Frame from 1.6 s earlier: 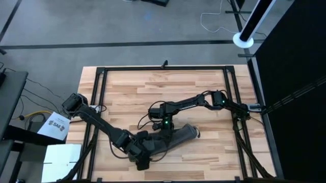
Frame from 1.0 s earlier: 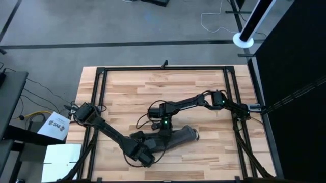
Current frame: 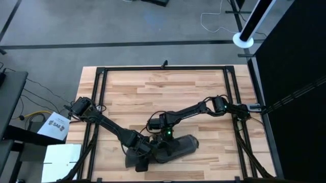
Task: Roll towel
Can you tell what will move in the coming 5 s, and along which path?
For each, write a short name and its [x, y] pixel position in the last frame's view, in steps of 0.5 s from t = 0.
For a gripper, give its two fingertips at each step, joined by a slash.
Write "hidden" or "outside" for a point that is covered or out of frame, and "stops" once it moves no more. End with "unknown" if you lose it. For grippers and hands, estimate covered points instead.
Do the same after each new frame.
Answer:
dark grey rolled towel: [161, 151] [157, 155] [154, 158] [154, 158] [154, 159] [154, 159] [152, 159] [150, 150] [158, 136] [161, 119] [162, 111]
robot's left gripper: [147, 159]/[147, 161] [144, 165]/[144, 168] [141, 166]/[141, 168] [141, 164]/[141, 167] [140, 166]/[140, 168] [139, 166]/[140, 168] [135, 168]/[135, 170] [123, 152]/[123, 157] [109, 139]/[109, 144] stops
robot's right gripper: [171, 157]/[169, 155] [167, 154]/[163, 151] [169, 155]/[162, 151] [164, 165]/[158, 159] [158, 165]/[152, 155] [162, 164]/[157, 155] [161, 160]/[159, 157] [158, 153]/[157, 150] [166, 137]/[165, 134] [168, 114]/[168, 112] [168, 111]/[168, 109]

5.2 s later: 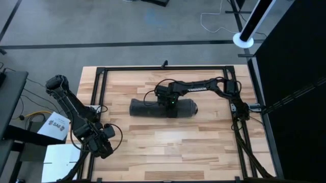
robot's left gripper: [108, 141]/[110, 146] [109, 142]/[111, 146] [109, 143]/[111, 147] [109, 142]/[111, 146] [116, 115]/[117, 119] [106, 88]/[106, 92] [105, 94]/[104, 95] [105, 90]/[105, 90] [132, 95]/[132, 95] [124, 91]/[124, 91] [121, 95]/[121, 96]
robot's right gripper: [168, 112]/[167, 108] [168, 110]/[167, 104] [167, 109]/[165, 102] [167, 100]/[165, 94] [190, 88]/[189, 84] [234, 78]/[234, 78] [223, 86]/[223, 86] [193, 78]/[193, 78] [198, 87]/[198, 87] [205, 96]/[205, 96] [204, 96]/[204, 96]

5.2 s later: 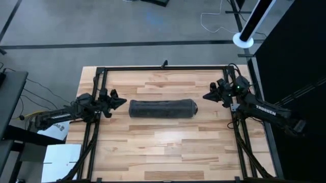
robot's right gripper: [203, 97]/[203, 97] [203, 96]/[203, 96] [201, 97]/[201, 97] [206, 117]/[206, 117] [212, 118]/[212, 118] [211, 117]/[211, 117] [205, 101]/[205, 101] stops

